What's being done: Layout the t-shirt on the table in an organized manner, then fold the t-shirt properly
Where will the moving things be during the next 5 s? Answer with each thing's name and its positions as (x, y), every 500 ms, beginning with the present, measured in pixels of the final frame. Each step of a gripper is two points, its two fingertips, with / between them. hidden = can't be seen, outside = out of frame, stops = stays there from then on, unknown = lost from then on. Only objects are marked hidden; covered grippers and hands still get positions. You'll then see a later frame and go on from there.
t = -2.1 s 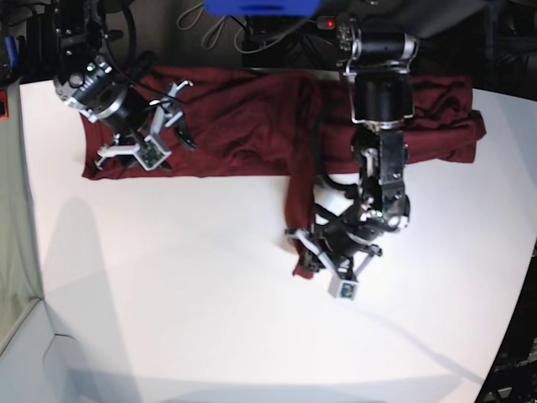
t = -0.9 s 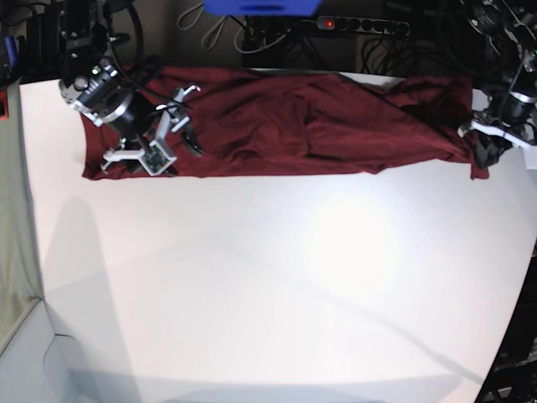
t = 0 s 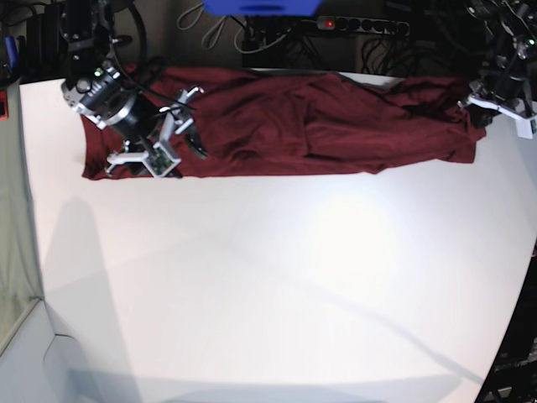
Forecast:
dark red t-shirt: (277, 123) (277, 123) (277, 123) (277, 123) (277, 123) (277, 123) (276, 123) (276, 124) (276, 126) (280, 132) (284, 136)
robot's left gripper: (477, 127)/(476, 128) (487, 125)/(470, 131) (489, 120)/(466, 129) (484, 111)/(461, 121) (486, 118)/(460, 131) (478, 121)/(454, 136) (476, 129)/(451, 142) (456, 138)/(451, 140) (461, 162)/(457, 163) (472, 184)/(468, 186) (486, 189)/(482, 190)

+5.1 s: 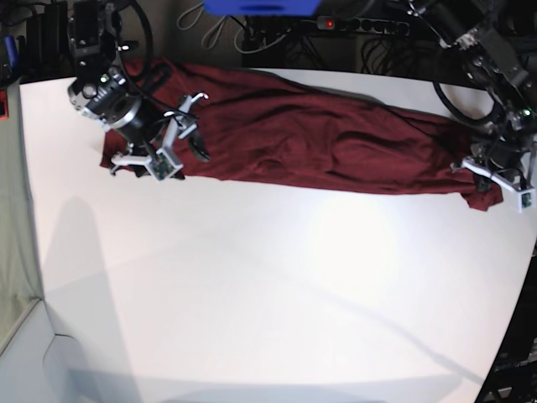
dark red t-shirt: (285, 136) (285, 136) (285, 136) (285, 136) (286, 137) (286, 137) (286, 137) (286, 137) (289, 137) (295, 137) (298, 137)
robot's left gripper: (484, 187)/(480, 188) (488, 183)/(483, 184) (476, 181)/(472, 182) (490, 191)/(485, 193) (503, 189)/(475, 197) (507, 141)/(477, 148) (489, 135)/(462, 143) (477, 154)/(475, 155) (505, 158)/(503, 159) (501, 150)/(493, 156) (521, 162)/(510, 170)
robot's right gripper: (207, 160)/(185, 177) (207, 159)/(185, 176) (209, 157)/(187, 174) (208, 155)/(187, 171) (208, 155)/(186, 171) (207, 154)/(186, 171) (209, 154)/(187, 171) (207, 152)/(186, 169) (207, 152)/(186, 169) (207, 148)/(186, 164) (207, 145)/(186, 162)

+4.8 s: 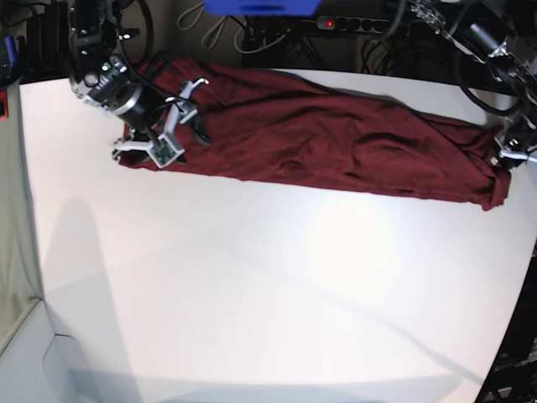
robot's left gripper: (514, 160)/(503, 168) (528, 176)/(517, 185) (529, 149)/(508, 157) (515, 137)/(493, 141) (493, 145)/(487, 146) (510, 160)/(509, 160) (508, 173)/(507, 173) (507, 171)/(506, 171) (515, 167)/(500, 174) (515, 168)/(501, 175) outside/(533, 177)
robot's right gripper: (207, 145)/(186, 162) (208, 141)/(187, 158) (208, 142)/(187, 158) (209, 142)/(188, 158) (208, 144)/(187, 161) (208, 149)/(186, 166) (208, 149)/(187, 165) (235, 130)/(232, 132) (222, 133)/(221, 134) stops

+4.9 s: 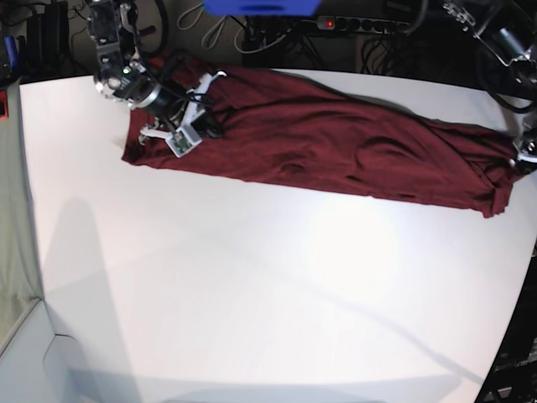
robot's left gripper: (531, 165)/(517, 174) (530, 207)/(516, 216) (516, 189)/(500, 195) (535, 149)/(517, 151) (522, 129)/(505, 132) (510, 141)/(493, 143) (511, 150)/(510, 150) (510, 173)/(509, 173) (507, 170)/(495, 173) outside/(518, 180) (504, 208)/(478, 217)
robot's right gripper: (219, 133)/(218, 134) (220, 134)/(219, 135) (219, 135)/(218, 136) (219, 140)/(217, 140) (219, 140)/(217, 141) (219, 140)/(217, 141) (215, 140)/(214, 141) (215, 140)/(214, 141) (211, 140)/(210, 141) stops

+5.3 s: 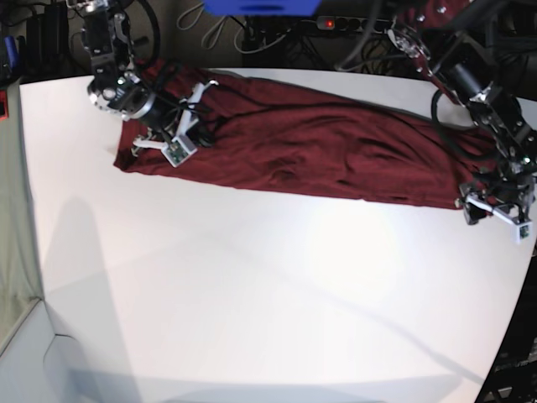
robot's left gripper: (496, 214)/(468, 222) (498, 206)/(472, 213) (489, 203)/(469, 209) (486, 207)/(480, 208) (502, 193)/(502, 194) (513, 188)/(512, 188) outside (526, 182)/(525, 183) (519, 163)/(509, 166) (526, 160)/(503, 169) (523, 178)/(501, 189)

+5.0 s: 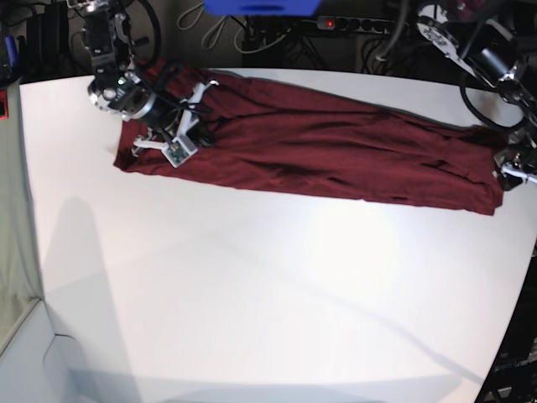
dark red t-shirt: (298, 144) (298, 144) (296, 144) (295, 144) (293, 144) (276, 140) (262, 137) (258, 137) stops
robot's left gripper: (523, 178)/(501, 189) (507, 173)/(487, 184) (495, 182)/(485, 188) (486, 183)/(484, 185) (492, 195)/(489, 196) (413, 194)/(409, 194) (301, 179)/(297, 177) (285, 179)/(281, 178) (291, 173)/(271, 165) (326, 194)/(304, 186) (331, 152)/(331, 152)

